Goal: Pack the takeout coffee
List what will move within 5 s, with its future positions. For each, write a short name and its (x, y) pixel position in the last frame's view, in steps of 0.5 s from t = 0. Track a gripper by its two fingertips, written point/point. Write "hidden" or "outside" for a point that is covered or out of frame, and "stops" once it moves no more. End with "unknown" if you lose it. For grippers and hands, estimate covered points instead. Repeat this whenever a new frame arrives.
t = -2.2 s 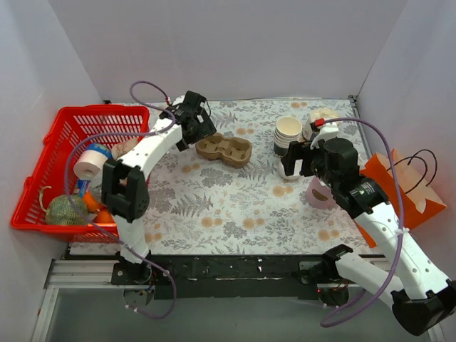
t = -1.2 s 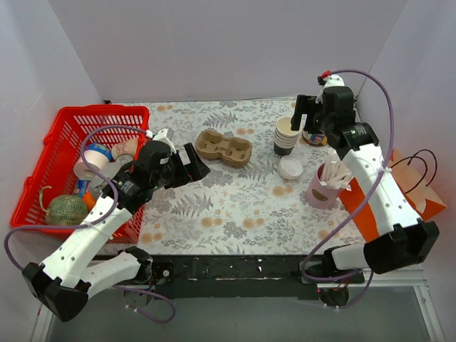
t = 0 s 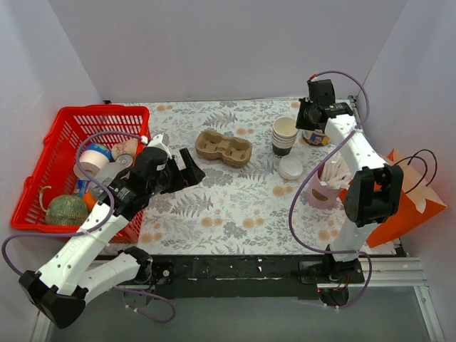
black paper coffee cup: (284, 133) (286, 127) (275, 141) (264, 155) (264, 156) (264, 156) (264, 157) (264, 158) (264, 156) (267, 156) (264, 168)
stack of paper cups: (284, 138) (286, 132) (274, 147) (262, 162) (262, 162) (262, 162) (263, 162) (266, 162) (277, 159) stops
white plastic lid: (290, 167) (290, 167) (290, 167) (290, 167) (290, 167) (290, 167) (290, 167) (293, 166) (305, 165) stops
stack of white lids: (290, 169) (290, 169) (290, 169) (290, 169) (290, 169) (290, 169) (290, 169) (293, 169) (305, 167) stops
robot's left gripper: (181, 181)/(204, 173) (188, 179)/(210, 170) (221, 165)/(240, 154) (236, 165)/(252, 152) (235, 166)/(251, 153) (234, 167)/(250, 154) (234, 164)/(251, 152) (232, 170)/(250, 157) (234, 176)/(253, 165) (235, 172)/(253, 161) (200, 166)/(219, 154)
robot's right gripper: (300, 126)/(300, 126) (301, 119)/(301, 119) (284, 140)/(284, 140) (279, 145)/(279, 145) (278, 145)/(278, 145) (278, 146)/(278, 146) (277, 147)/(277, 147) (273, 145)/(273, 145) (268, 143)/(268, 143) (287, 128)/(287, 128) (260, 147)/(260, 147)

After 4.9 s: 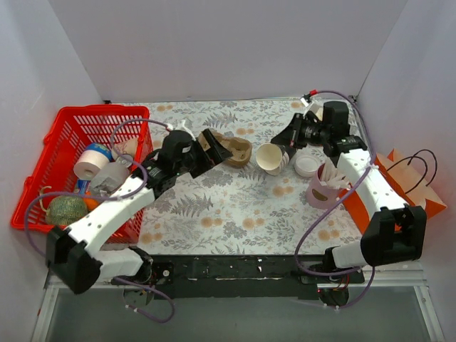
black paper coffee cup: (271, 157) (243, 204) (226, 219) (214, 217) (201, 215) (189, 212) (184, 212) (180, 209) (173, 201) (167, 195) (166, 193)
stack of paper cups: (281, 158) (280, 160) hidden hidden hidden (271, 145) stops
robot's left gripper: (212, 166)/(231, 154) (182, 193)/(203, 180) (199, 216)/(219, 212) (199, 238)/(219, 231) (195, 236)/(217, 228) (191, 223)/(213, 213) (184, 226)/(207, 215) (180, 224)/(202, 210) (169, 213)/(190, 196) (157, 193)/(176, 175) (156, 198)/(175, 180)
robot's right gripper: (271, 140)/(271, 140) (235, 177)/(235, 177) (260, 167)/(273, 157) (283, 168)/(294, 158) (290, 149)/(291, 148) (284, 149)/(285, 149) (283, 149)/(284, 149) (280, 147)/(291, 148) (284, 135)/(304, 134) (288, 145)/(310, 139) (291, 142)/(313, 135)

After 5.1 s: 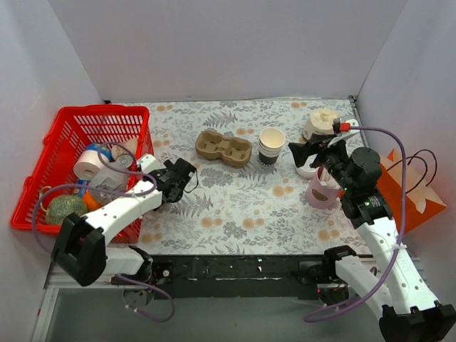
black paper coffee cup: (166, 192) (169, 194) (174, 194) (181, 195) (196, 197) (210, 199) (219, 199) stops
robot's left gripper: (153, 200)/(173, 182) (152, 203)/(172, 188) (165, 189)/(176, 180) (172, 181)/(173, 180) (219, 200)/(220, 200) (219, 207)/(234, 208) (221, 178)/(249, 178) (183, 184)/(210, 178) (177, 187)/(203, 181) (180, 190)/(207, 184) (181, 190)/(208, 184)
robot's right gripper: (291, 142)/(313, 135) (294, 140)/(317, 134) (297, 139)/(320, 134) (297, 141)/(319, 136) (298, 160)/(319, 156) (299, 164)/(321, 162) (300, 147)/(323, 145) (309, 129)/(329, 127) (303, 149)/(314, 147) (298, 163)/(306, 162) (297, 169)/(301, 167)

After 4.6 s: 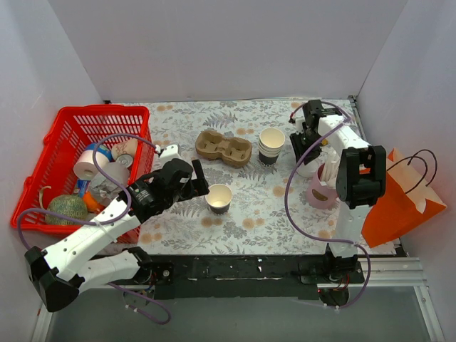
white plastic lid: (307, 165) (307, 165) (307, 166) (308, 167) (308, 167) (308, 167) (309, 164) hidden (224, 192) (222, 193) (219, 194)
robot's left gripper: (181, 190)/(207, 183) (182, 190)/(208, 184) (184, 190)/(210, 185) (185, 191)/(211, 186) (185, 191)/(211, 186) (185, 191)/(211, 186) (185, 191)/(211, 186) (188, 188)/(214, 183) (200, 187)/(217, 177) (220, 193)/(230, 188) (218, 194)/(219, 193)
robot's right gripper: (298, 165)/(304, 164) (297, 169)/(301, 168) (300, 166)/(300, 166) (300, 165)/(300, 165) (299, 167)/(301, 167) (300, 167)/(300, 167) (303, 161)/(303, 161) (300, 135)/(300, 135) (242, 188)/(242, 188) (230, 206)/(230, 206) (229, 216)/(229, 201)

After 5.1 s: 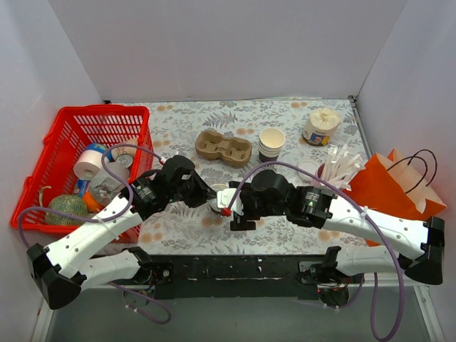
white plastic lid: (219, 194) (211, 199) (209, 200) (211, 201) (225, 183) (222, 204) (224, 197) (222, 194) stops
robot's left gripper: (216, 195)/(217, 194) (203, 195)/(205, 194) (204, 197)/(205, 196) (198, 202)/(212, 188) (191, 190)/(206, 171) (193, 203)/(212, 188) (195, 203)/(213, 189) (194, 200)/(211, 186) (195, 201)/(213, 188) (198, 200)/(216, 188) (201, 200)/(219, 188)
robot's right gripper: (230, 220)/(229, 197) (219, 218)/(224, 195) (210, 214)/(214, 198) (210, 204)/(211, 202) (225, 190)/(226, 189) (224, 207)/(225, 206) (226, 198)/(227, 198) (223, 195)/(225, 195) (224, 195)/(228, 196) (229, 193)/(235, 194) (228, 191)/(235, 193)

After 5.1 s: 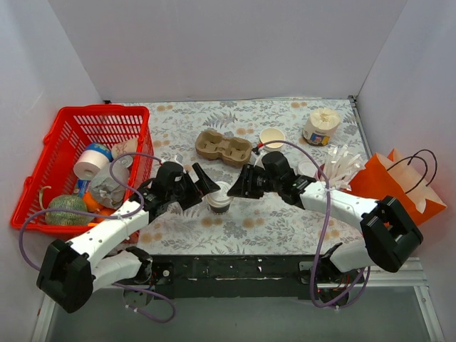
robot's left gripper: (201, 199)/(219, 187) (204, 198)/(218, 188) (204, 199)/(213, 192) (205, 199)/(211, 194) (206, 198)/(210, 194) (205, 201)/(209, 197) (206, 201)/(209, 197) (202, 204)/(213, 193) (196, 203)/(212, 190) (205, 196)/(211, 191) (207, 197)/(211, 194)
robot's right gripper: (228, 192)/(235, 193) (225, 196)/(233, 197) (223, 196)/(233, 196) (222, 196)/(231, 196) (223, 195)/(231, 195) (224, 193)/(231, 193) (223, 193)/(231, 191) (222, 188)/(234, 186) (218, 185)/(230, 183) (218, 188)/(227, 187) (219, 188)/(227, 187)

